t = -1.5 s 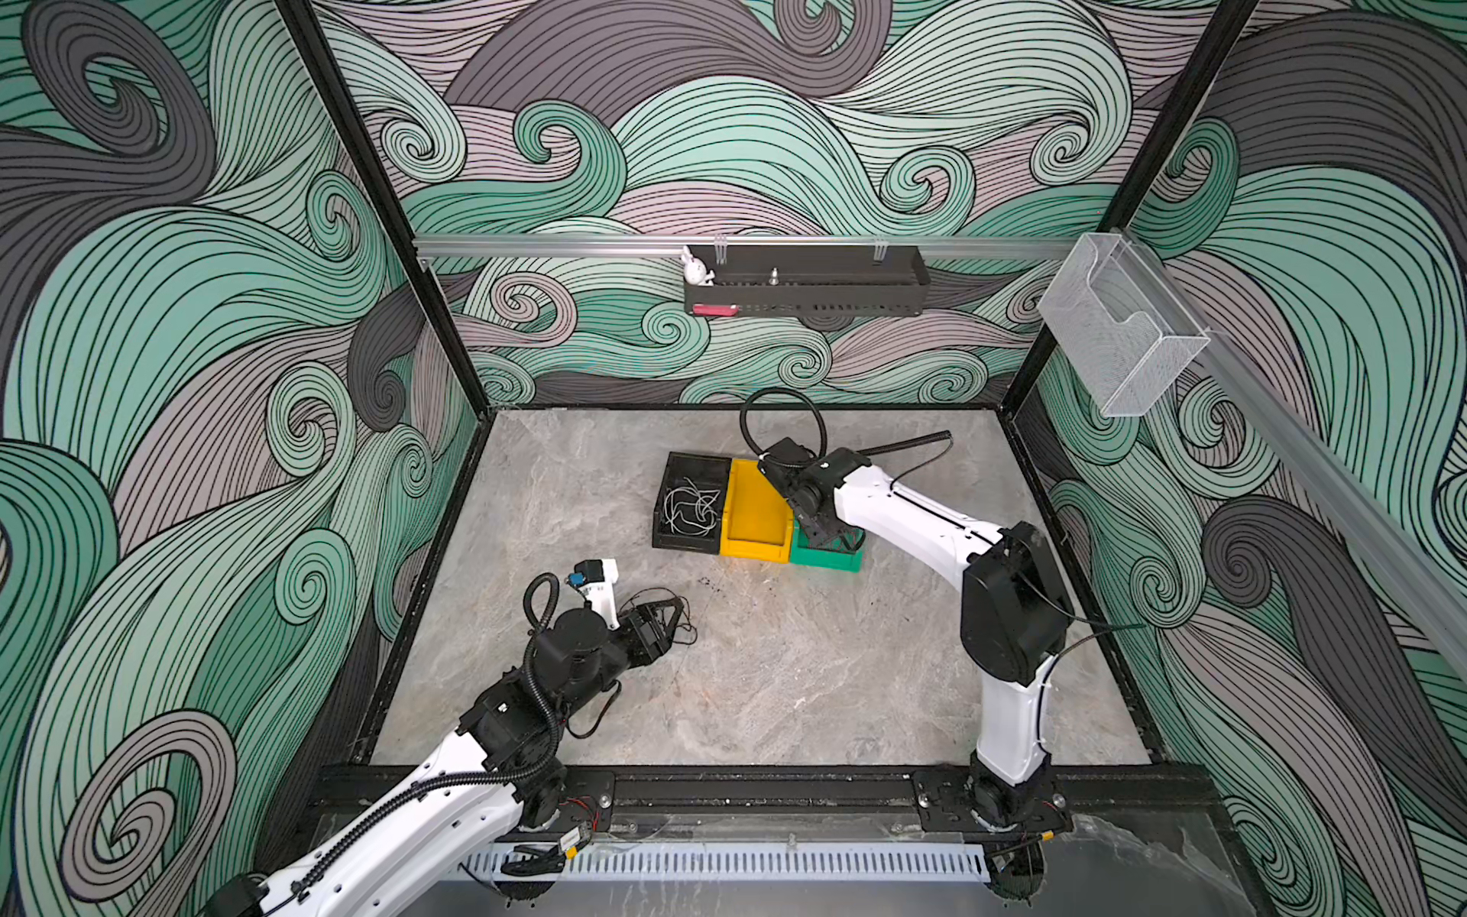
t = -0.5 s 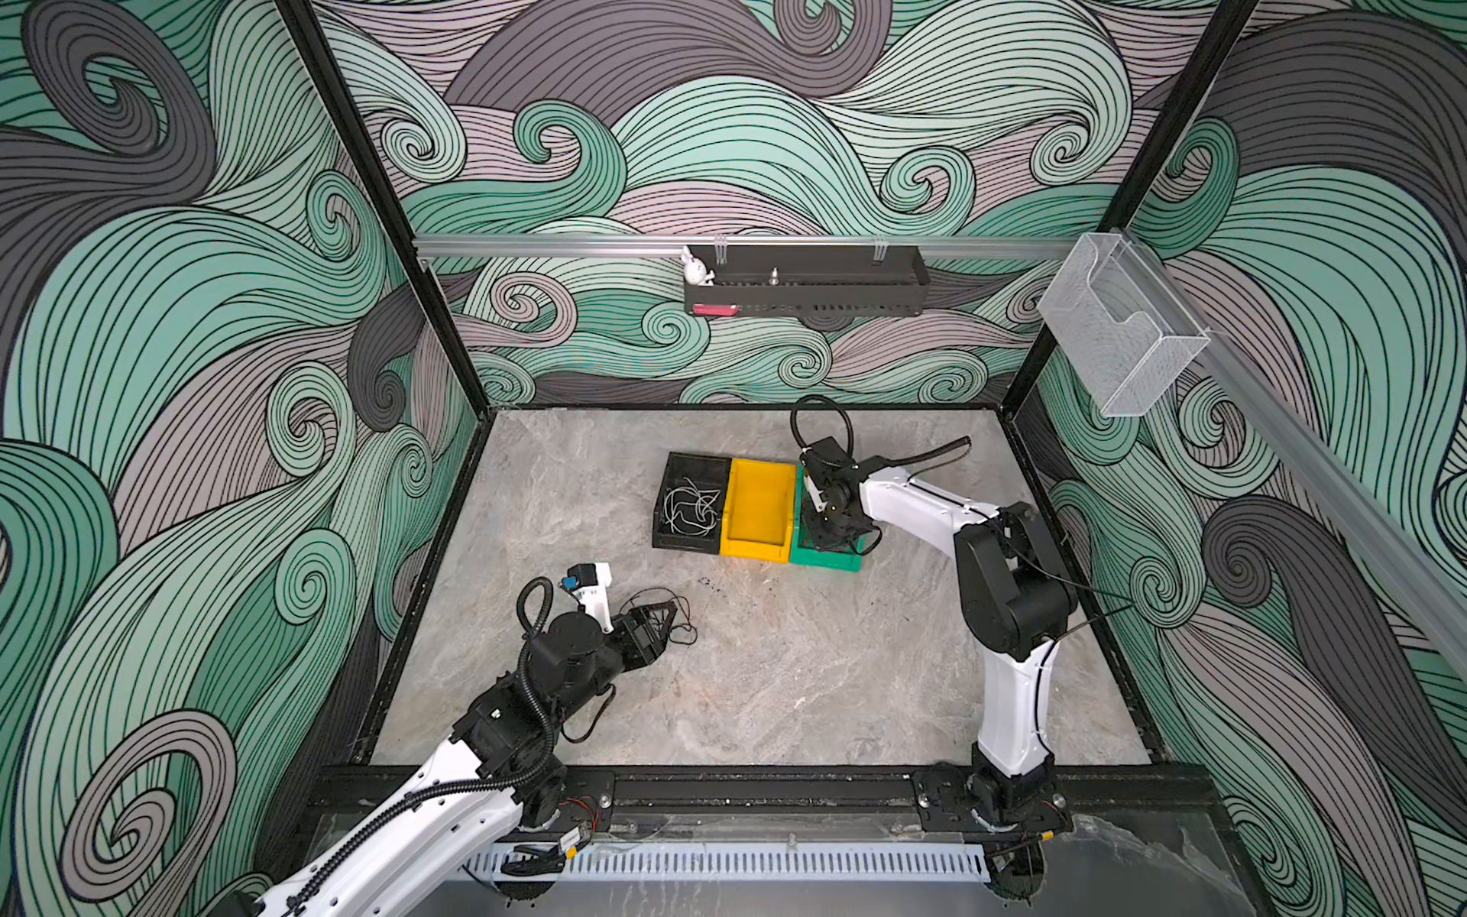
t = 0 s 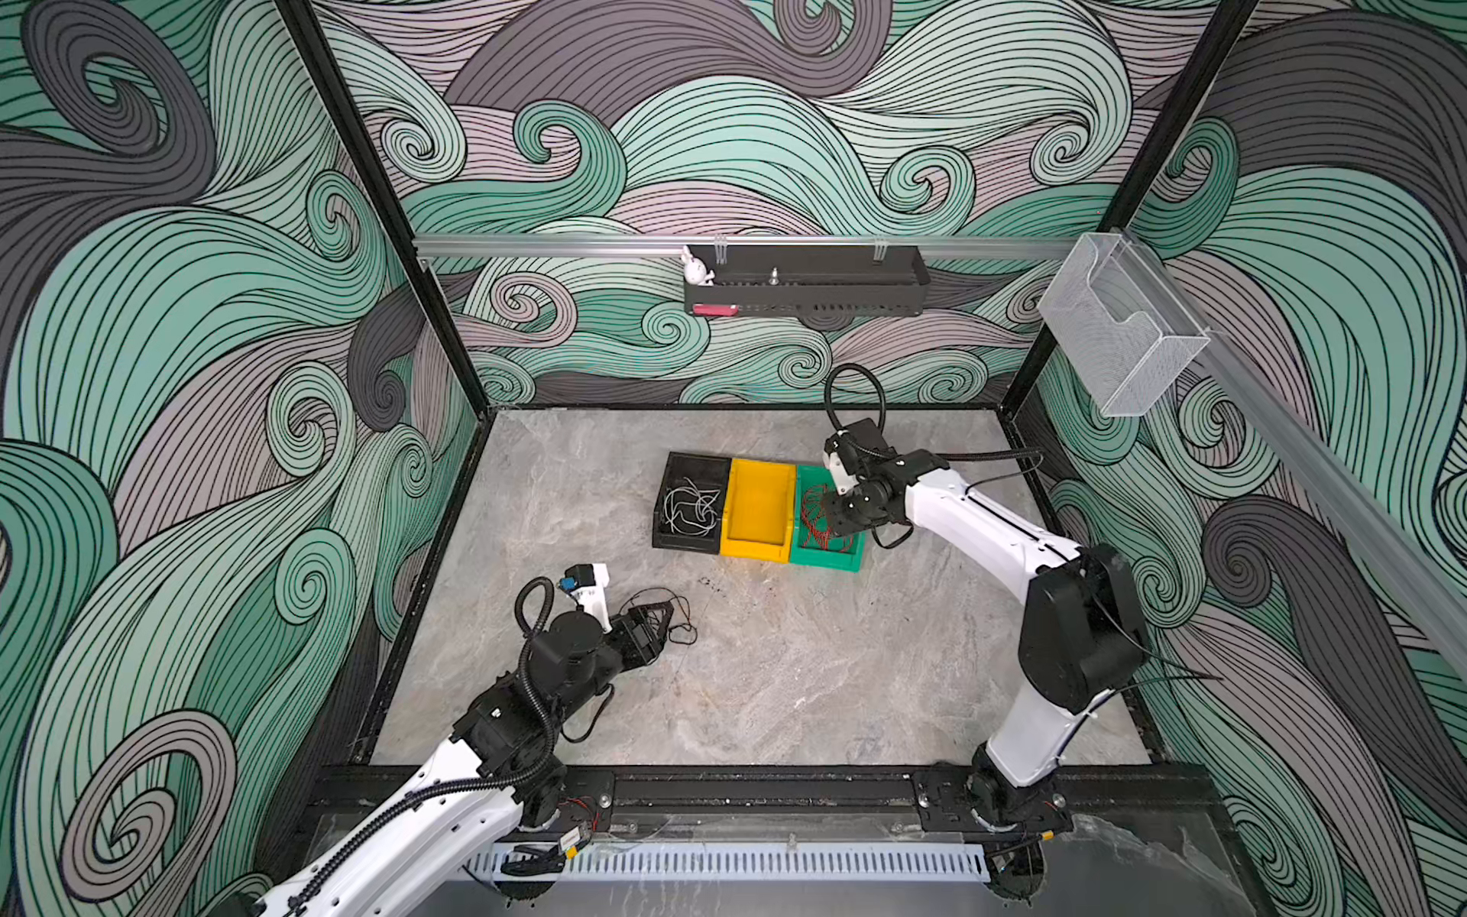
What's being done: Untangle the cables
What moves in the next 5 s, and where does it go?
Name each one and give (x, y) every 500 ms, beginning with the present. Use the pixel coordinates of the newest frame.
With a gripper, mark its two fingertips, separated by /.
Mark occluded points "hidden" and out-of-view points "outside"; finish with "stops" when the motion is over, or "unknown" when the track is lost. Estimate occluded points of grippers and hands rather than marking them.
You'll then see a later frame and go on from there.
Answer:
thin black cable: (669, 617) (669, 617) (669, 617) (669, 617) (666, 617) (666, 617) (685, 608) (717, 601) (751, 601) (772, 604) (766, 614)
thin black cable: (667, 626) (667, 626) (667, 626) (667, 626) (665, 626) (665, 626) (654, 621) (649, 617) (659, 620) (680, 617) (699, 619)
left gripper: (669, 603)/(674, 612) (662, 618)/(667, 629) (656, 633)/(660, 645) (661, 638)/(665, 649) (658, 646)/(662, 654) (656, 649)/(659, 656) (651, 649)/(653, 656) (640, 644)/(642, 651) (630, 644)/(632, 651) (628, 643)/(630, 650) (660, 619)/(665, 635)
right gripper: (828, 514)/(839, 525) (806, 551)/(820, 565) (783, 588)/(800, 604) (743, 606)/(759, 620) (694, 611)/(707, 621) (687, 611)/(694, 617) (720, 600)/(723, 604) (785, 585)/(788, 589) (856, 577)/(858, 583) (892, 581)/(894, 588) (860, 594)/(862, 601)

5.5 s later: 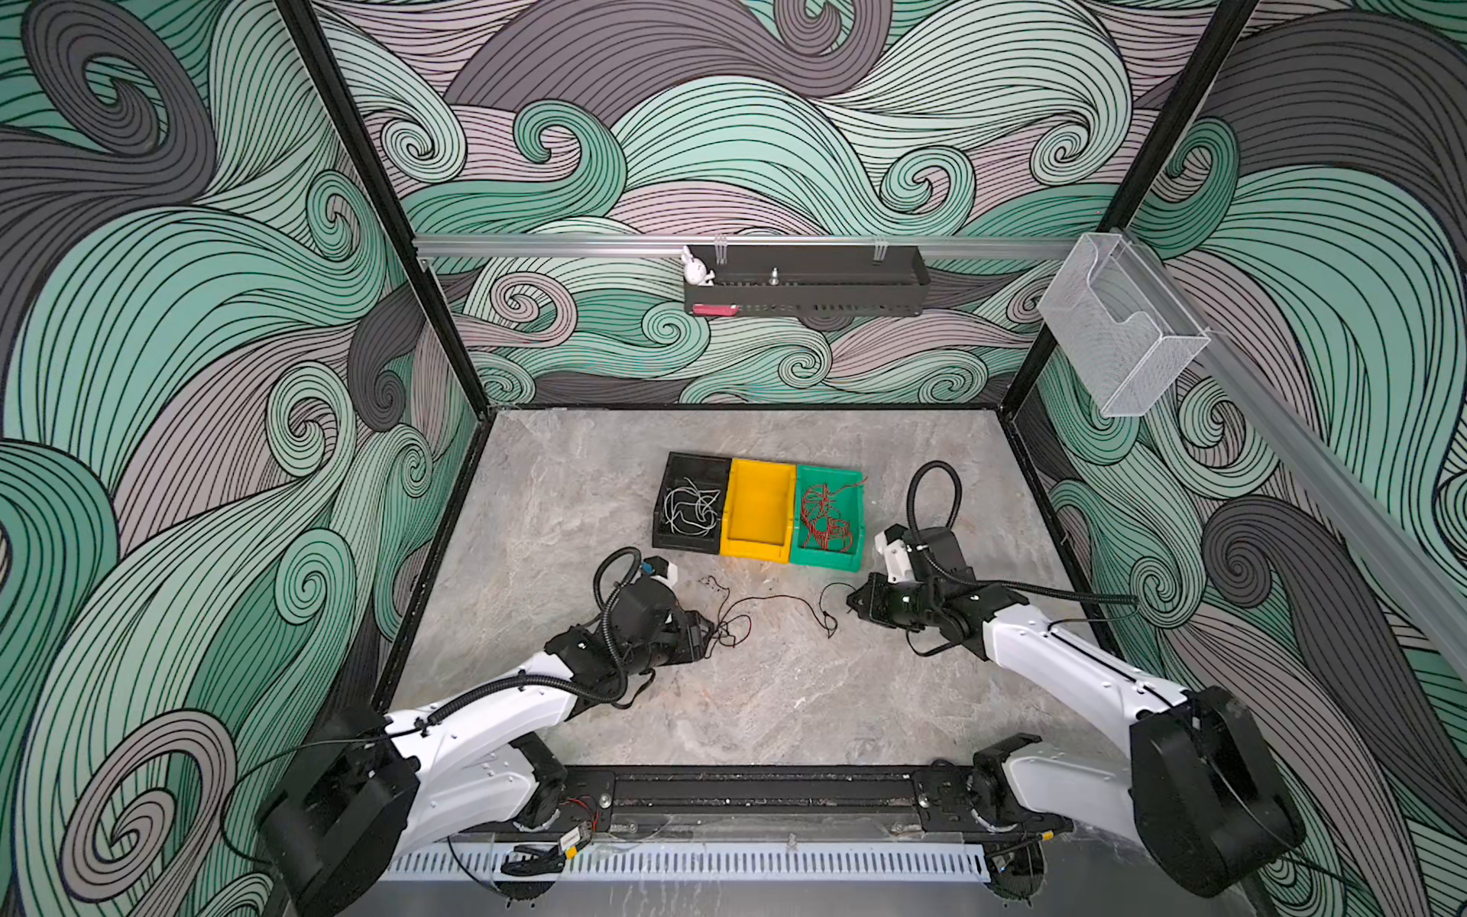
thin black cable: (777, 612) (782, 612) (783, 612) (784, 612) (786, 610) (786, 610) (805, 601) (886, 596) (866, 603) (836, 615) (823, 624)
thin black cable: (715, 617) (727, 617) (728, 617) (730, 617) (733, 619) (733, 619) (702, 604) hidden (672, 605) (682, 608) (690, 610)
left gripper: (711, 624)/(713, 642) (727, 633)/(720, 658) (732, 634)/(724, 659) (738, 636)/(730, 660) (748, 641)/(740, 660) (737, 644)/(733, 653) (701, 620)/(700, 627) (655, 609)/(657, 615) (665, 608)/(668, 614) (681, 609)/(683, 616) (688, 612)/(690, 618)
right gripper: (846, 598)/(848, 603) (844, 598)/(846, 605) (842, 598)/(845, 605) (841, 598)/(843, 605) (839, 598)/(842, 605) (843, 598)/(845, 605) (880, 593)/(882, 600) (913, 586)/(915, 594) (884, 593)/(888, 602) (853, 606)/(858, 618) (832, 616)/(838, 633)

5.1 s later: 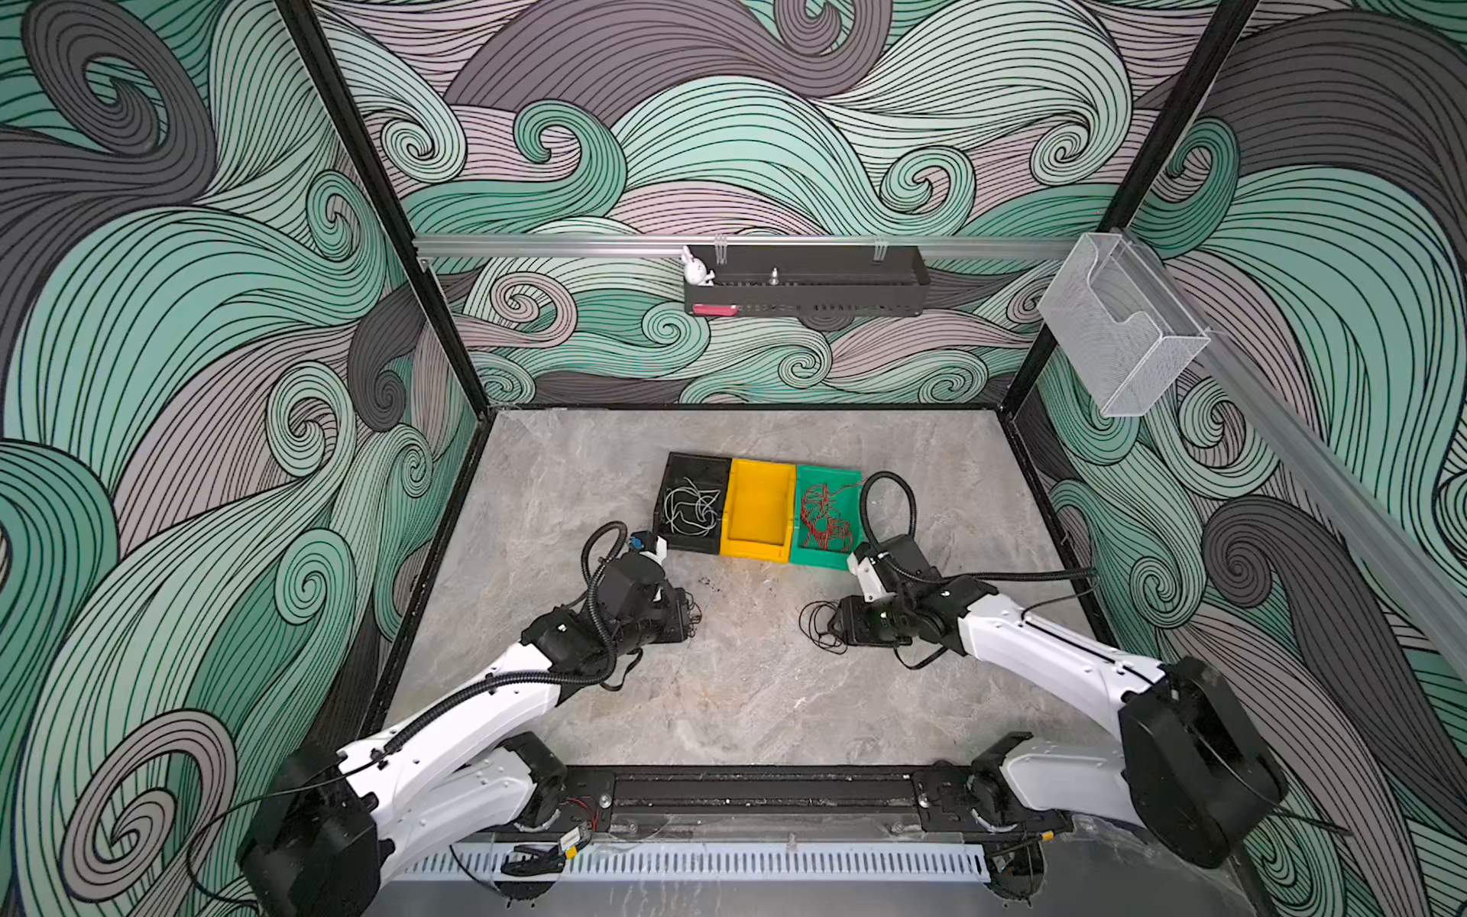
thin black cable: (823, 624) (821, 626) (821, 626) (786, 589) (761, 541) (760, 501) (755, 514) stops
left gripper: (688, 612)/(690, 619) (678, 624)/(681, 630) (674, 628)/(676, 635) (670, 634)/(672, 641) (667, 637)/(669, 644) (667, 637)/(669, 644) (667, 637)/(670, 644) (669, 637)/(672, 644) (672, 635)/(675, 642) (688, 623)/(690, 630) (692, 607)/(694, 614)
right gripper: (830, 617)/(837, 635) (821, 624)/(828, 642) (816, 628)/(818, 635) (785, 577)/(787, 583) (763, 519)/(765, 526) (761, 472)/(764, 479) (755, 480)/(758, 487) (760, 483)/(765, 494) (763, 493)/(773, 512) (761, 564)/(775, 582) (719, 595)/(735, 611)

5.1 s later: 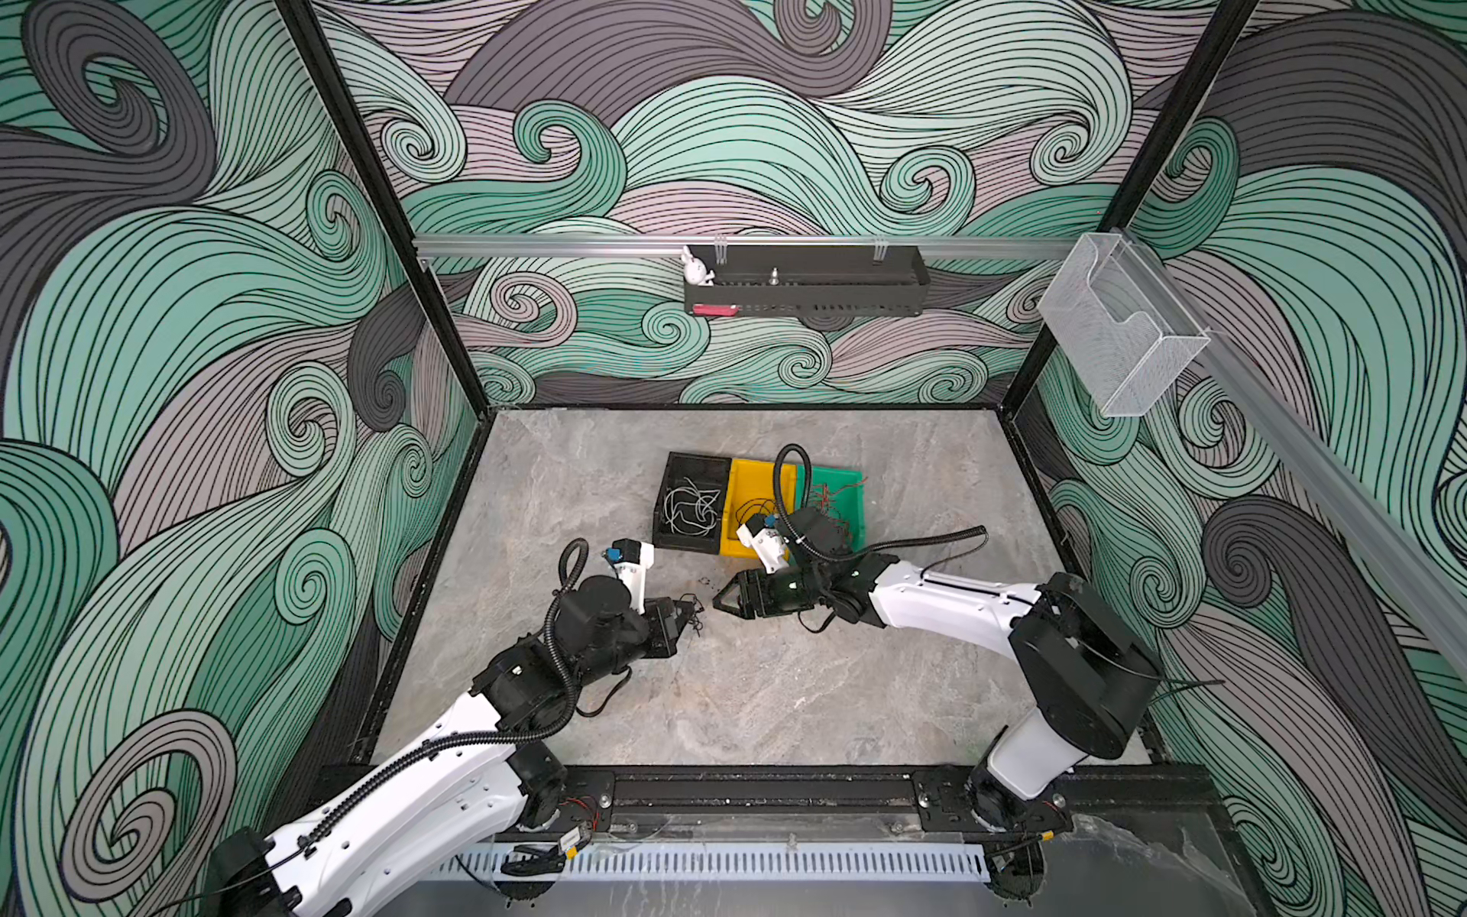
thin black cable: (690, 614) (690, 614) (690, 610) (684, 606) (680, 605) (674, 603) (674, 603) (679, 604) (685, 605) (697, 593) (721, 565)
left gripper: (692, 605)/(694, 612) (692, 598)/(694, 605) (685, 589)/(688, 596) (682, 586)/(684, 592) (679, 585)/(681, 591) (676, 582)/(678, 589) (657, 576)/(661, 583) (634, 572)/(639, 579) (611, 569)/(616, 576) (622, 573)/(626, 579) (635, 558)/(639, 567)
right gripper: (713, 598)/(729, 614) (690, 619)/(706, 635) (701, 617)/(718, 633) (692, 618)/(716, 638) (675, 612)/(700, 633) (669, 603)/(678, 614) (691, 614)/(696, 621) (715, 619)/(719, 626) (739, 623)/(743, 630) (766, 600)/(771, 606) (813, 549)/(818, 556)

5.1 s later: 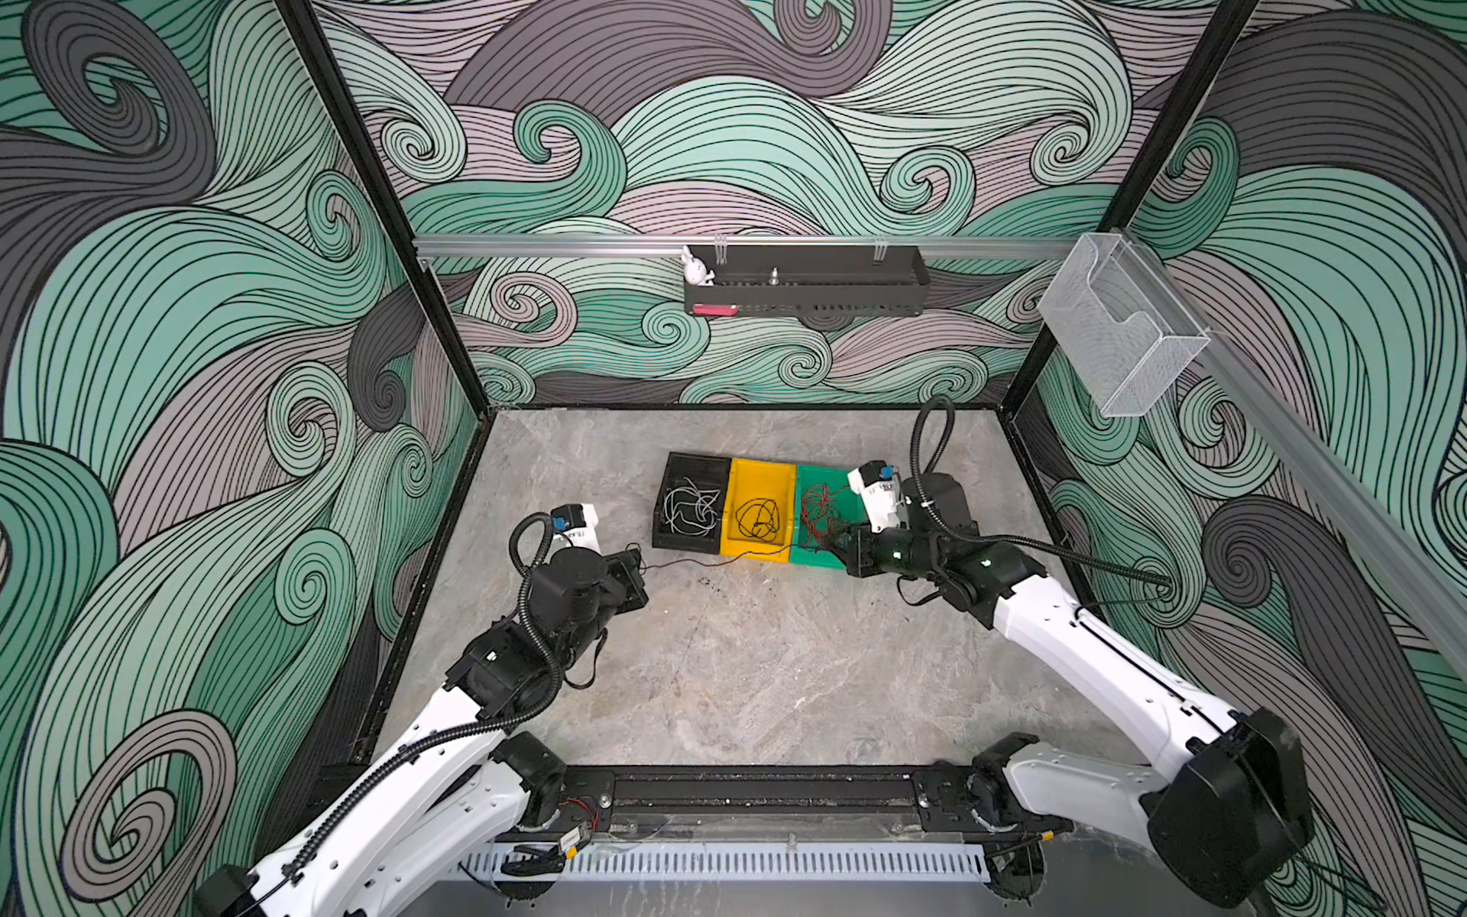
thin black cable: (727, 559) (749, 527) (758, 499) (756, 510) stops
left gripper: (637, 555)/(642, 564) (678, 528)/(683, 537) (730, 484)/(733, 491) (757, 482)/(760, 489) (772, 488)/(772, 498) (767, 491)/(764, 511) (722, 500)/(720, 528) (629, 543)/(640, 578) (591, 538)/(600, 569) (587, 535)/(594, 567) (587, 523)/(594, 558)
right gripper: (823, 539)/(828, 546) (808, 494)/(813, 501) (788, 450)/(792, 457) (783, 442)/(789, 451) (784, 450)/(792, 460) (799, 469)/(811, 484) (829, 495)/(844, 519) (888, 525)/(881, 557) (926, 524)/(917, 558) (924, 532)/(918, 564) (911, 530)/(906, 564)

